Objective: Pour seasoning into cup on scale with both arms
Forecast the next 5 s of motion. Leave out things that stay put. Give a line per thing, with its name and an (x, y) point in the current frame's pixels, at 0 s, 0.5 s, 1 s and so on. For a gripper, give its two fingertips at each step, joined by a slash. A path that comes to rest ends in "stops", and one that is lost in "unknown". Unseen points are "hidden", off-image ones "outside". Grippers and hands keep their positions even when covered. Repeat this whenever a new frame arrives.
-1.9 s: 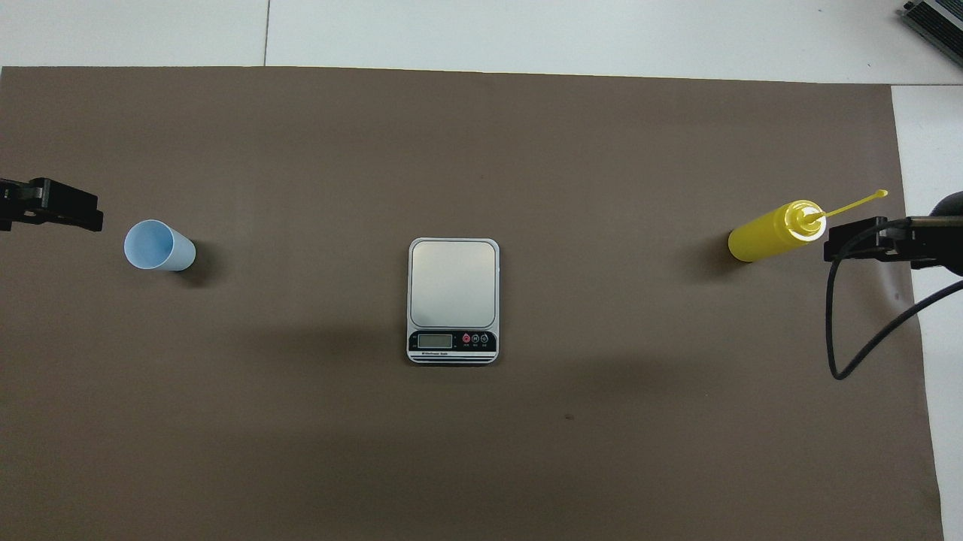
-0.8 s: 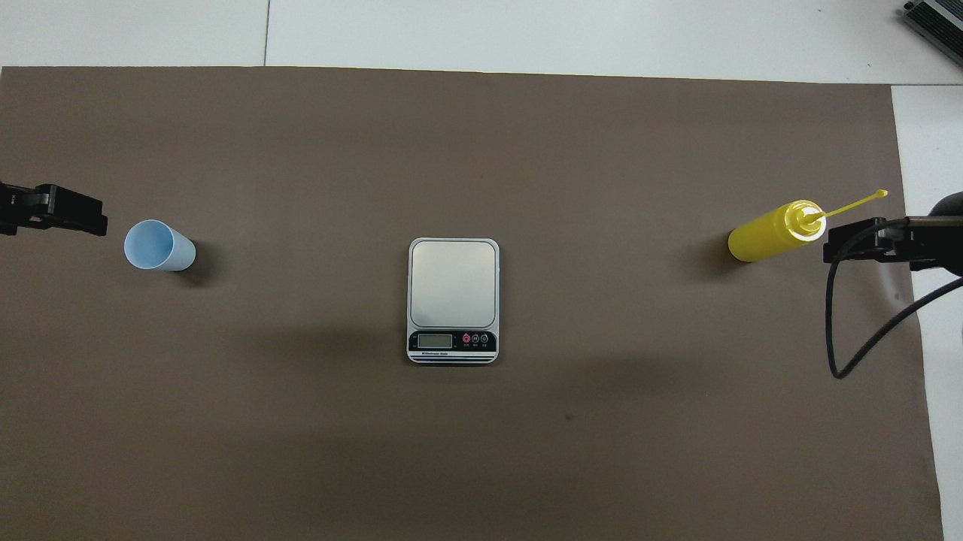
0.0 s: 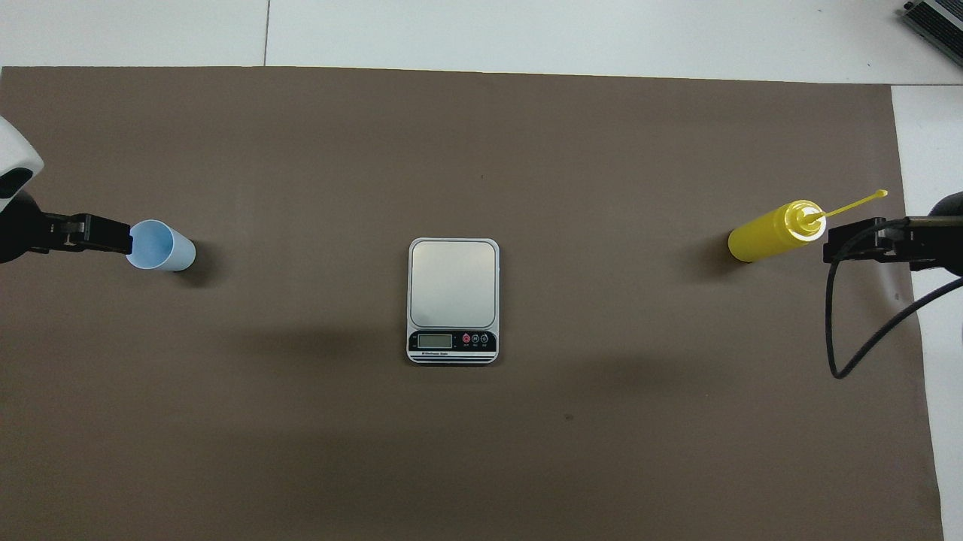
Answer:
robot's left gripper: (131, 243)/(54, 243) (169, 226)/(102, 225) (184, 223)/(120, 222) (203, 234)/(144, 234) (213, 240)/(156, 240) (215, 243)/(159, 244) (214, 245)/(162, 245) (204, 246)/(164, 246) (187, 247)/(159, 247) (184, 247)/(170, 247) (182, 247)/(173, 247)

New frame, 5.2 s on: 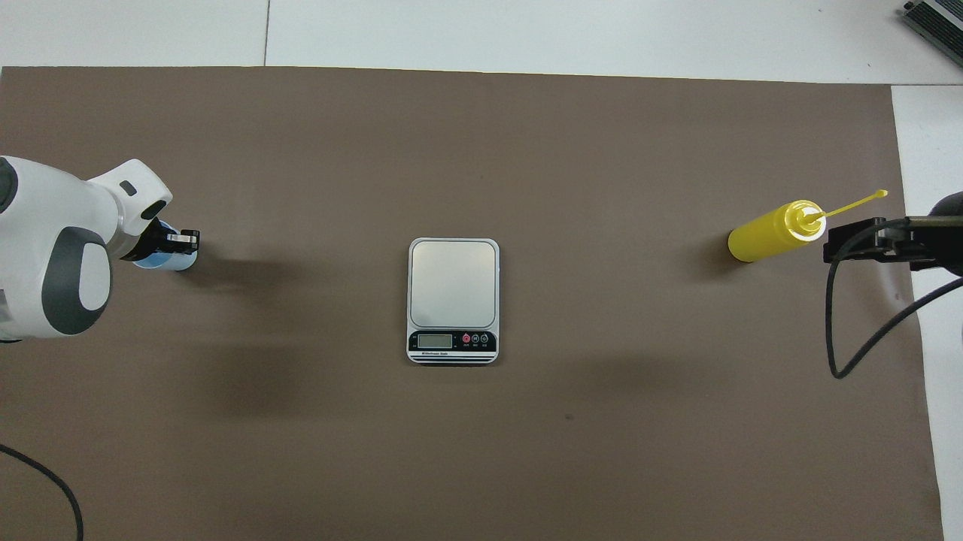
light blue plastic cup: (163, 246) (167, 245) (196, 242) (250, 245) (304, 248) (360, 259) hidden hidden hidden hidden hidden
robot's left gripper: (184, 246)/(177, 246) (188, 243)/(185, 242) (230, 237)/(227, 237) (280, 237)/(278, 237) (337, 241)/(335, 242) (382, 254)/(380, 255) (410, 258)/(407, 259) (427, 254)/(424, 255) (436, 254)/(433, 255) (451, 261)/(449, 262) (461, 261)/(459, 262)

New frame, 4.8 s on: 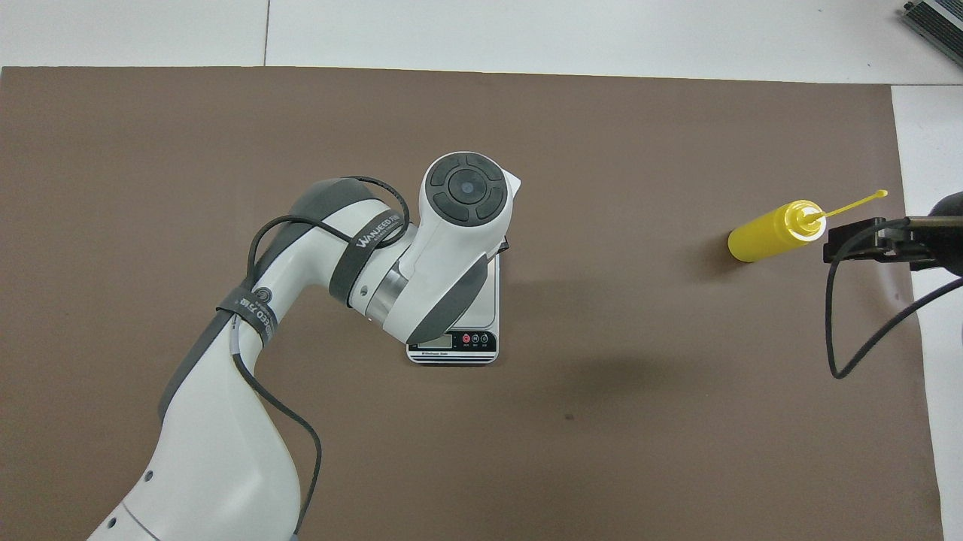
robot's left gripper: (460, 261)/(457, 262) (462, 262)/(460, 262) (464, 259)/(460, 260) (471, 255)/(448, 261) (470, 252)/(444, 259) (475, 238)/(448, 246) (415, 195)/(385, 207) (314, 179)/(278, 187) (194, 173)/(152, 177) (139, 195)/(87, 197) (141, 239)/(87, 242)
robot's right gripper: (914, 262)/(832, 254) (914, 262)/(832, 254) (914, 262)/(832, 254) (914, 262)/(832, 254) (923, 271)/(841, 263) (920, 271)/(839, 263) (918, 267)/(837, 261) (923, 249)/(853, 257) (898, 246)/(850, 269) (865, 256)/(836, 288) (837, 245)/(809, 280)

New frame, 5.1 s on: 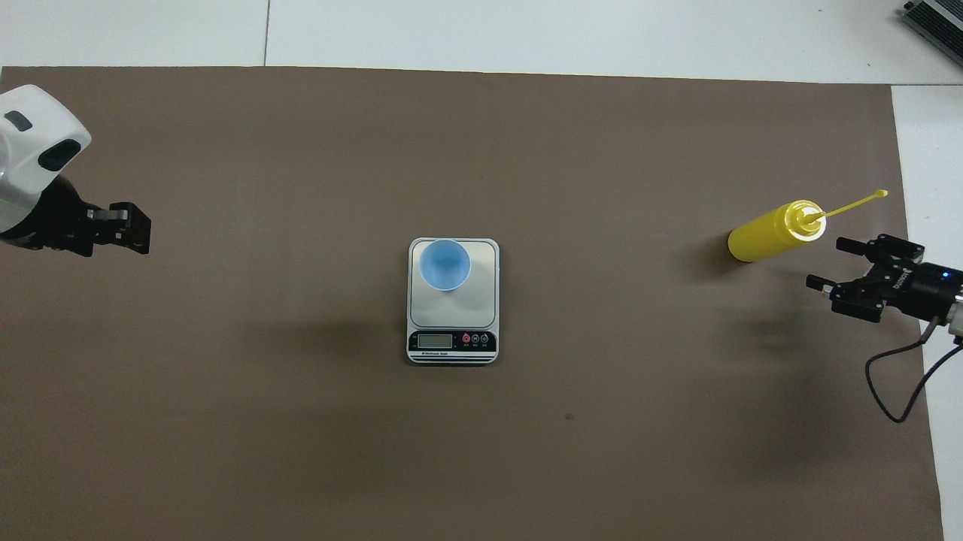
yellow squeeze bottle: (776, 231) (776, 231) (776, 231) (775, 229) (775, 228) (775, 228) (778, 220) (771, 197) (727, 184) (678, 179) (631, 184)
robot's left gripper: (139, 243)/(85, 246) (107, 249)/(37, 252) (122, 248)/(42, 252) (130, 248)/(52, 252) (129, 248)/(51, 253) (125, 248)/(46, 252) stops
robot's right gripper: (833, 244)/(806, 279) (800, 242)/(777, 276) (785, 227)/(761, 262) (785, 218)/(757, 253) (772, 212)/(743, 246) (767, 210)/(744, 236) (765, 207)/(748, 227) (757, 186)/(741, 207) (715, 174)/(697, 196) (659, 173)/(639, 194) (616, 181)/(596, 203)

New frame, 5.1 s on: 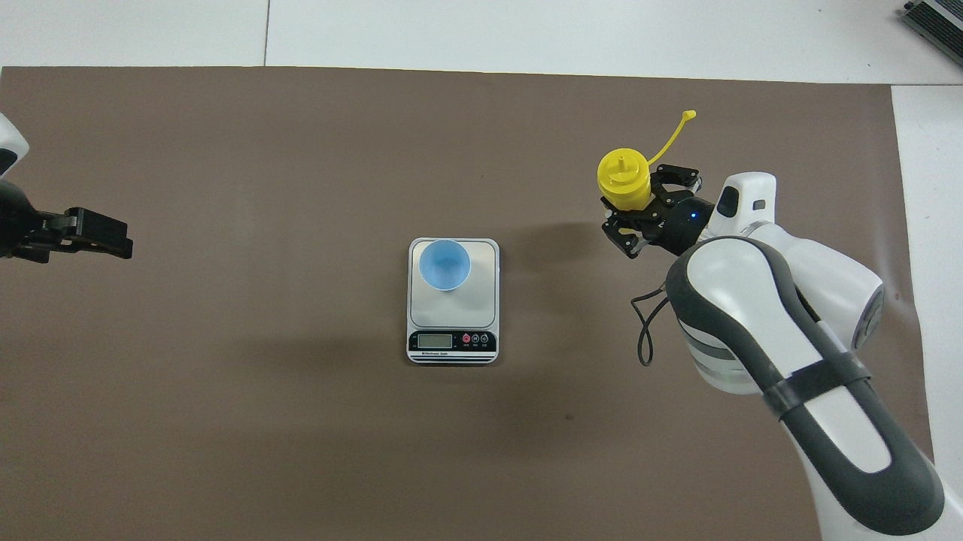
yellow squeeze bottle: (626, 185) (597, 192) (586, 196) (571, 214) (550, 241) (541, 249) (547, 249) stops
robot's right gripper: (614, 182)/(594, 204) (595, 188)/(577, 212) (582, 197)/(565, 221) (574, 224)/(559, 250) (571, 234)/(560, 261) (562, 235)/(556, 263) (552, 232)/(552, 260) (563, 225)/(566, 253) (552, 225)/(557, 254) (551, 222)/(555, 251) (559, 224)/(562, 253)

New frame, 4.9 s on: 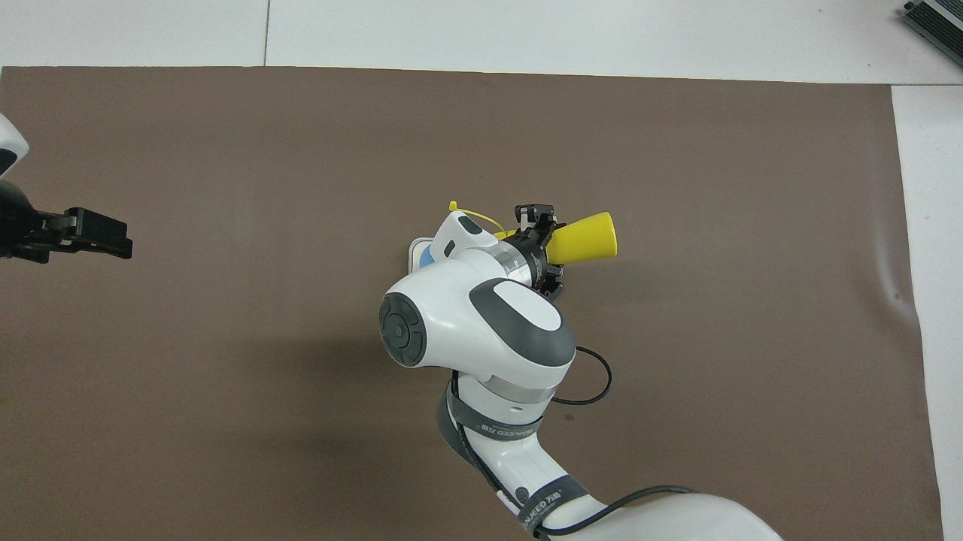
yellow squeeze bottle: (554, 245) (547, 245) (546, 240) (569, 223) (580, 223) (566, 225) (612, 225) (667, 227) (696, 240) stops
robot's right gripper: (560, 224)/(564, 253) (553, 224)/(556, 252) (551, 217)/(553, 246) (585, 198)/(580, 229) (588, 216)/(578, 245) (596, 215)/(584, 242) (631, 212)/(619, 237) (659, 220)/(649, 246) (681, 226)/(672, 252) (672, 235)/(664, 260) (689, 219)/(672, 270)

